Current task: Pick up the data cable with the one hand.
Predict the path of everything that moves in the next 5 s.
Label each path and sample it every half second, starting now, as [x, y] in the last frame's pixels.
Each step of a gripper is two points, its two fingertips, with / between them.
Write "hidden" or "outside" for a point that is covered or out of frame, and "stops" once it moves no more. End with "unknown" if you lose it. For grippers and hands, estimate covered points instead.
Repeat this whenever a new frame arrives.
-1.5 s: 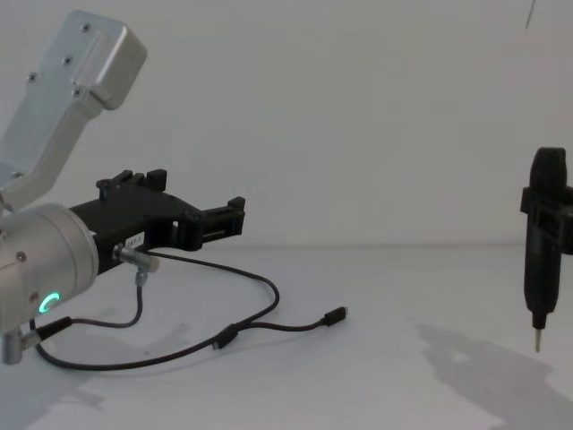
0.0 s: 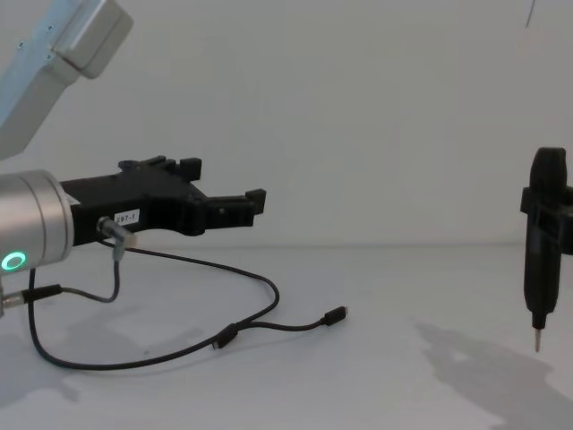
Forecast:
black data cable: [168, 306] [168, 306] [168, 306] [168, 306] [168, 306] [168, 306] [170, 300] [171, 293] [173, 286] [176, 278] [179, 270]
black test pen: [543, 240] [543, 240] [543, 240] [543, 240] [543, 240] [543, 240] [543, 240] [543, 240] [543, 240] [512, 182] [480, 123]
left gripper: [195, 168]/[261, 200] [209, 211]/[264, 246] [223, 254]/[267, 292] [234, 292]/[270, 332] [235, 310]/[273, 349] [244, 322]/[271, 349] [245, 308]/[263, 326] [244, 287]/[255, 299] [244, 267]/[246, 271] [237, 253]/[240, 257] [231, 238]/[234, 243]
right gripper: [527, 201]/[550, 198] [527, 201]/[550, 198] [527, 201]/[550, 198] [527, 201]/[550, 198] [527, 201]/[550, 198] [527, 201]/[550, 198] [527, 201]/[550, 198] [527, 201]/[550, 198] [527, 201]/[550, 198] [499, 137]/[521, 138] [471, 73]/[492, 77]

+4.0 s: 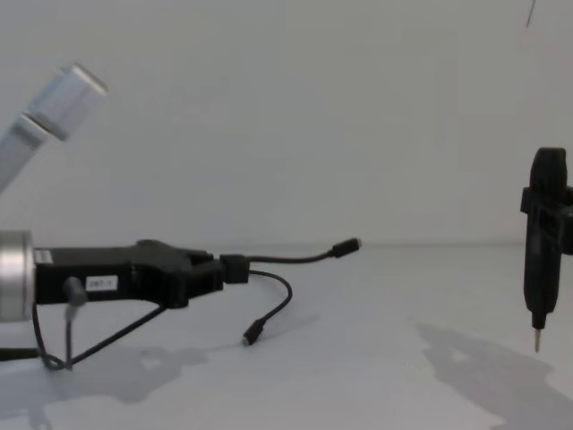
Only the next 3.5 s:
black data cable: [173, 286] [176, 278] [179, 270] [182, 262] stops
black test pen: [543, 240] [512, 182] [480, 123] [449, 64] [414, 62] [390, 65] [384, 68] [390, 76]
left gripper: [244, 267]/[246, 271] [237, 253]/[240, 257] [231, 238]/[234, 243] [225, 224]/[227, 229] stops
right gripper: [527, 201]/[550, 198] [499, 137]/[521, 138] [471, 73]/[492, 77] [443, 10]/[464, 17] [409, 7]/[430, 14] [384, 8]/[406, 15] [377, 12]/[399, 18] [384, 24]/[406, 28]

